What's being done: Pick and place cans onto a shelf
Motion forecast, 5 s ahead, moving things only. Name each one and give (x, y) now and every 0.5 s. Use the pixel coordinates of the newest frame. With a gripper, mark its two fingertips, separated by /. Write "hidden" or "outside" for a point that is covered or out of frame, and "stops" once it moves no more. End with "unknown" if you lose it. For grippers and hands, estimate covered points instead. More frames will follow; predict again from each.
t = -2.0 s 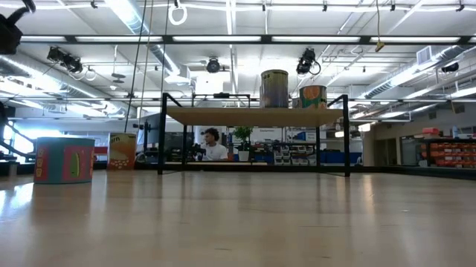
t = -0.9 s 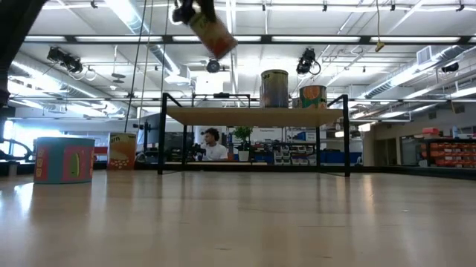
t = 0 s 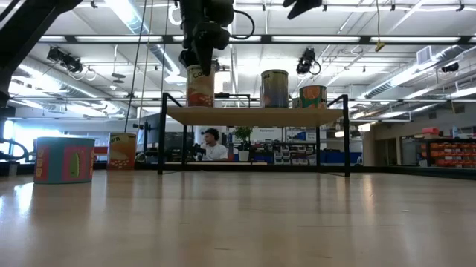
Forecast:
corn can: (200, 86) (200, 86) (200, 86) (219, 89) (229, 90) (232, 89) (238, 88) stops
robot's left gripper: (199, 84)/(208, 75) (184, 56)/(192, 46) (160, 64)/(164, 53) (197, 83)/(199, 80) (214, 77)/(216, 75) (214, 88)/(215, 88) (221, 83)/(222, 83) (164, 79)/(170, 78) (121, 116)/(149, 115) (112, 131)/(140, 131) (110, 135)/(139, 136)
robot's right gripper: (284, 8)/(288, 19) (279, 15)/(283, 26) (284, 18)/(288, 30) (283, 18)/(287, 29) (285, 19)/(289, 31) (283, 20)/(288, 31) (282, 20)/(288, 31) (282, 20)/(285, 29) (287, 30)/(287, 36) (289, 42)/(289, 47) (283, 41)/(285, 44)

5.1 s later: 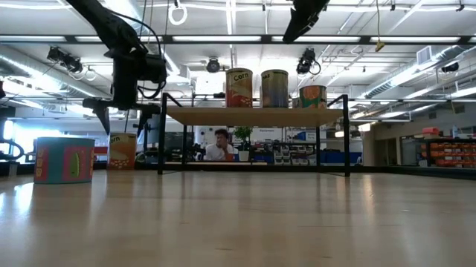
corn can: (121, 151) (129, 151) (147, 94) (186, 61) (206, 76) (226, 92) (231, 92) (228, 92) (228, 92) (229, 92) (234, 94)
robot's left gripper: (110, 136)/(139, 137) (118, 142)/(143, 143) (137, 87)/(159, 84) (174, 57)/(195, 50) (209, 85)/(229, 76) (216, 90)/(237, 82) (218, 89)/(239, 81) (216, 90)/(239, 82) (216, 90)/(239, 82) (219, 89)/(241, 80) (222, 87)/(244, 79)
robot's right gripper: (283, 41)/(286, 44) (291, 45)/(292, 49) (302, 41)/(305, 46) (298, 40)/(301, 44) (298, 40)/(301, 45) (297, 40)/(300, 44) (296, 39)/(300, 44) (296, 38)/(300, 44) (295, 38)/(299, 43) stops

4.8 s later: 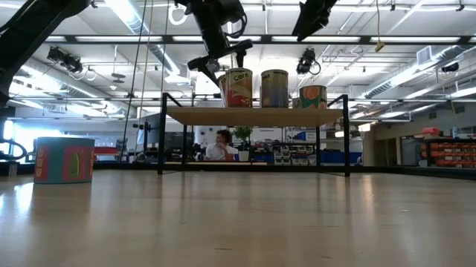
robot's left gripper: (220, 88)/(243, 79) (226, 93)/(248, 85) (227, 93)/(250, 84) (227, 86)/(250, 77) (235, 63)/(256, 51) (194, 29)/(215, 21) (178, 21)/(199, 15) (180, 21)/(201, 14) (182, 18)/(201, 8) (167, 10)/outside (115, 49)/(130, 27)
robot's right gripper: (292, 36)/(297, 41) (292, 36)/(297, 42) (292, 36)/(297, 42) (292, 36)/(297, 42) (282, 41)/(286, 47) (270, 85)/(273, 83) (270, 87)/(273, 86) (269, 87)/(272, 85) (269, 74)/(273, 72) (278, 18)/(283, 24) outside

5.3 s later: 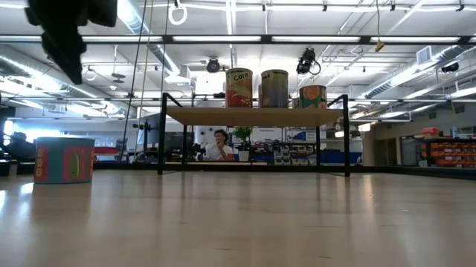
short teal and pink can: (64, 160) (64, 160) (65, 158) (103, 116) (180, 64) (200, 85) (201, 97) (202, 100) stops
robot's left gripper: (78, 84)/(77, 65) (44, 128)/(9, 120) (93, 157)/(66, 159) (99, 134)/(81, 128) (179, 65)/(183, 57) (195, 93)/(200, 89) (201, 99)/(207, 94) (200, 105)/(205, 102) (201, 104)/(207, 102) (206, 91)/(212, 89) (206, 17)/outside
robot's right gripper: outside outside outside outside outside (300, 4)/(302, 20) (297, 20)/(299, 33) (294, 18)/(299, 33) (293, 18)/(299, 33) (295, 18)/(298, 31) outside/(321, 16)

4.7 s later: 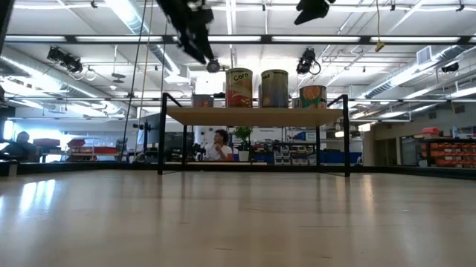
green dotted peas can: hidden hidden hidden hidden (336, 165) (270, 163) (253, 163) (230, 163) (133, 159) (71, 158) (22, 157)
robot's left gripper: (207, 64)/(214, 60) outside outside outside outside outside outside (86, 34)/(98, 12) (100, 24)/(120, 0) (67, 94)/(88, 85) (16, 125)/(50, 127)
robot's right gripper: (297, 11)/(295, 25) outside/(354, 12) outside outside (396, 153)/(396, 153) (230, 84)/(230, 84) (295, 131)/(295, 131) (258, 146)/(258, 146) (215, 54)/(215, 54) (285, 39)/(287, 46) (297, 28)/(298, 44)

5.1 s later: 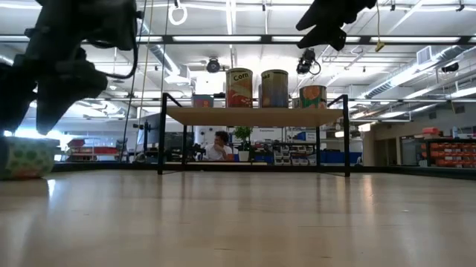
green dotted peas can: (16, 158) (13, 157) (14, 157) (14, 157) (13, 157) (19, 158) (15, 156) (82, 118) (149, 80) (190, 66) (192, 88)
robot's left gripper: (9, 131)/(43, 133) (76, 101)/(89, 89) (3, 109)/outside (34, 133)/outside (33, 150)/outside (45, 164)/(2, 163) (37, 156)/outside (32, 135)/outside (174, 41)/(193, 17) (174, 79)/(180, 56) (188, 96)/(188, 74)
robot's right gripper: (298, 29)/(299, 46) (304, 39)/(304, 53) (304, 45)/(306, 56) (304, 49)/(307, 64) (304, 57)/(308, 74) (309, 49)/(309, 69) (311, 45)/(310, 66) (312, 38)/(312, 62) (315, 16)/(316, 40) (320, 3)/(316, 29) (317, 8)/(313, 34)

